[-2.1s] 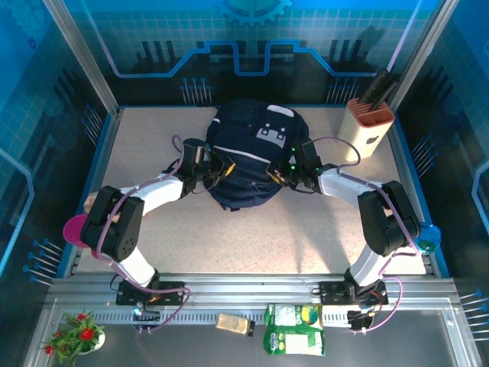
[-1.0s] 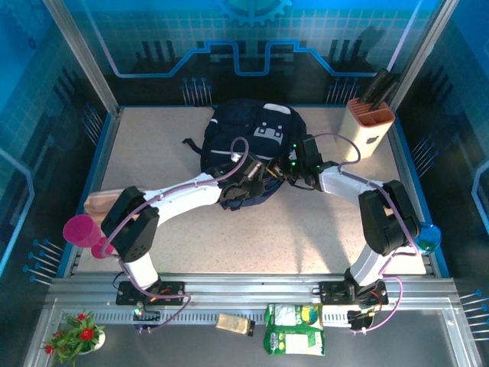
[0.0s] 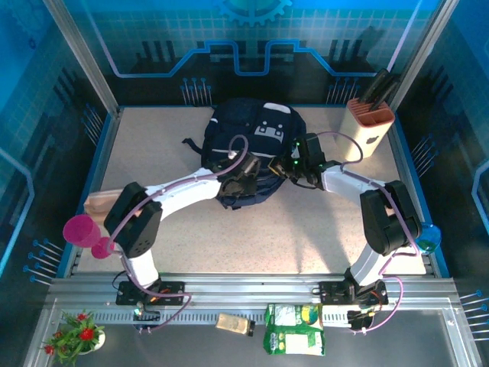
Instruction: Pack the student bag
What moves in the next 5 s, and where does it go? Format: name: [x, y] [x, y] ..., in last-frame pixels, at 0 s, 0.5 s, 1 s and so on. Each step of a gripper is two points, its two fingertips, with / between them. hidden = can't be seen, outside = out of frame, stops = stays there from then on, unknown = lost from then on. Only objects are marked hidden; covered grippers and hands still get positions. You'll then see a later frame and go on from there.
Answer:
navy blue backpack: [251, 150] [255, 152] [264, 157] stops
robot's left gripper: [246, 187]/[246, 187] [226, 183]/[226, 183] [260, 190]/[260, 190] [273, 194]/[274, 195] [272, 197]/[272, 198] [270, 198]/[274, 199] [267, 199]/[267, 199] [242, 190]/[242, 190] [227, 167]/[229, 167] [175, 167]/[198, 163] [134, 194]/[156, 178]
robot's right gripper: [271, 166]/[271, 166] [283, 163]/[284, 164] [294, 161]/[301, 171] [296, 180]/[301, 189] [292, 183]/[294, 185] [292, 182]/[293, 183] [296, 178]/[296, 178] [297, 177]/[297, 177] [295, 177]/[295, 178] [297, 163]/[312, 173] [292, 158]/[312, 167]

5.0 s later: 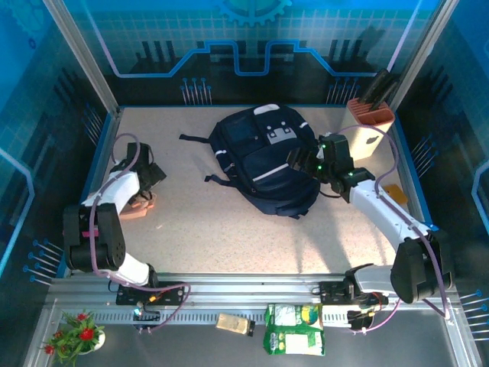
pink pencil case: [119, 206] [135, 204] [181, 199] [187, 197] [186, 197] [185, 197] [224, 178] [273, 155] [315, 137] [329, 143] [341, 147]
robot's left gripper: [134, 194]/[155, 178] [150, 201]/[168, 184] [200, 196]/[218, 178] [172, 188]/[188, 168] [168, 203]/[184, 183] [169, 205]/[184, 184] [167, 203]/[183, 183] [180, 170]/[202, 160] [249, 164]/[271, 174] [272, 176]/[281, 187] [275, 182]/[278, 186]
robot's right gripper: [292, 158]/[312, 167] [289, 158]/[308, 167] [269, 166]/[288, 173] [217, 188]/[235, 191] [207, 193]/[223, 196] [198, 197]/[210, 199] [204, 196]/[206, 197] [266, 145]/[268, 145] [338, 154]/[340, 155] [348, 163]/[350, 165] [349, 164]/[350, 165]

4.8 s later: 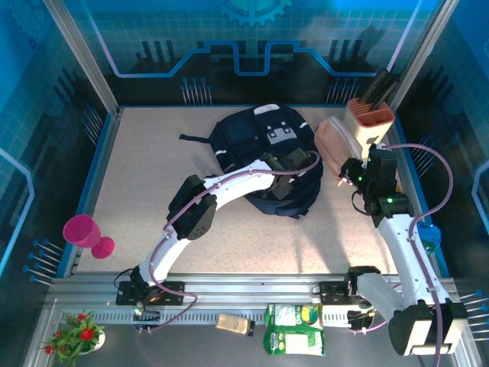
pink pencil case: [338, 147] [345, 148] [346, 159] [312, 156] [275, 153] hidden hidden hidden hidden hidden hidden
robot's left gripper: [272, 179]/[279, 188] [276, 180]/[277, 181] [270, 152]/[271, 152] [277, 152]/[277, 152] [275, 144]/[276, 144] [269, 135]/[269, 135] [269, 138]/[269, 138] [268, 160]/[279, 164] [224, 158]/[235, 154] [220, 160]/[227, 151] [228, 153]/[235, 143]
robot's right gripper: [348, 163]/[350, 165] [354, 165]/[355, 166] [356, 174]/[358, 175] [319, 182]/[320, 183] [290, 165]/[291, 167] [271, 148]/[274, 153] [287, 160]/[295, 171] [318, 152]/[334, 162] [296, 152]/[313, 161] [288, 155]/[303, 165] [293, 167]/[307, 178]

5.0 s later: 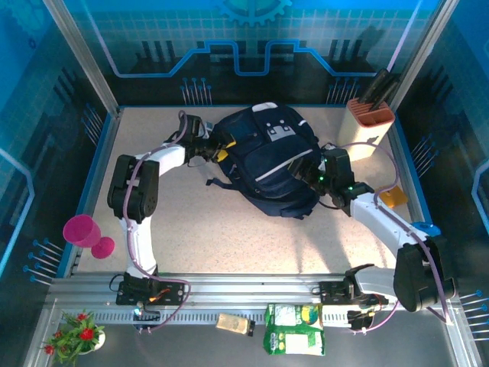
navy blue backpack: [269, 159] [261, 156] [254, 154] [246, 152] [246, 154] [246, 154] [246, 154] [245, 154] [246, 154] [248, 154] [243, 153]
robot's left gripper: [228, 153]/[235, 143] [232, 153]/[237, 146] [227, 152]/[228, 151] [212, 163]/[213, 162] [214, 163]/[214, 161] [214, 162]/[215, 161] [214, 162]/[215, 161] [214, 162]/[215, 160] [215, 164]/[216, 163] [214, 163]/[215, 162] [206, 161]/[209, 154]
robot's right gripper: [293, 167]/[307, 178] [293, 172]/[307, 183] [284, 160]/[296, 169] [271, 139]/[283, 145] [257, 162]/[273, 163] [224, 189]/[234, 189] [224, 180]/[231, 180] [223, 179]/[227, 179] [236, 184]/[237, 184] [268, 193]/[268, 193] [267, 185]/[268, 185]

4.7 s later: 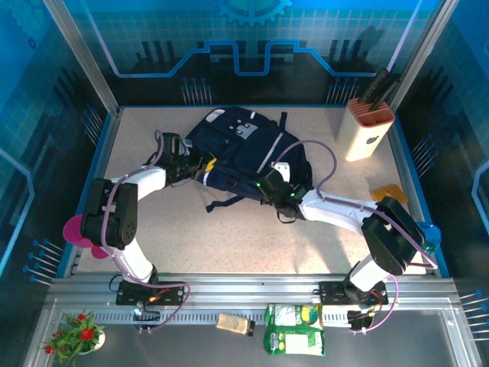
navy blue backpack: [248, 154] [240, 152] [231, 149] [223, 147] [230, 148] [238, 149] [238, 153] stops
robot's left gripper: [214, 161]/[215, 160] [196, 163]/[201, 152] [202, 171]/[205, 162] [206, 166]/[207, 165] [206, 167]/[207, 166] [211, 162]/[211, 161] [191, 160]/[193, 156] [189, 172]/[196, 162] [201, 182]/[204, 175] [204, 177]/[204, 176] [205, 177]/[206, 176]
robot's right gripper: [274, 189]/[275, 189] [251, 182]/[251, 182] [222, 182]/[222, 182] [223, 183]/[223, 183] [255, 176]/[255, 176] [266, 176]/[266, 176] [231, 194]/[231, 194] [220, 191]/[221, 191] [220, 191]/[220, 191] [225, 192]/[225, 192] [256, 193]/[257, 193]

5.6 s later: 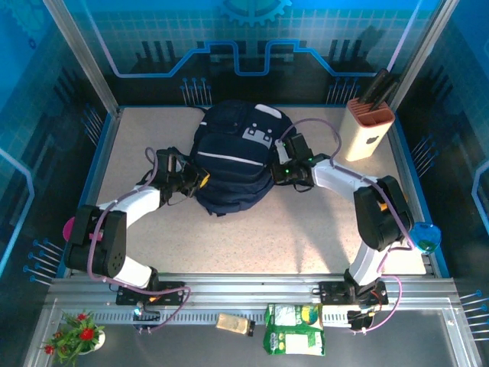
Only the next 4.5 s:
robot's right gripper: [276, 172]/[276, 172] [280, 166]/[285, 165] [273, 161]/[286, 162] [257, 157]/[270, 159] [252, 167]/[265, 168] [258, 175]/[270, 174] [263, 178]/[271, 175] [266, 179]/[266, 179] [255, 189]/[255, 189] [243, 190]/[249, 186]

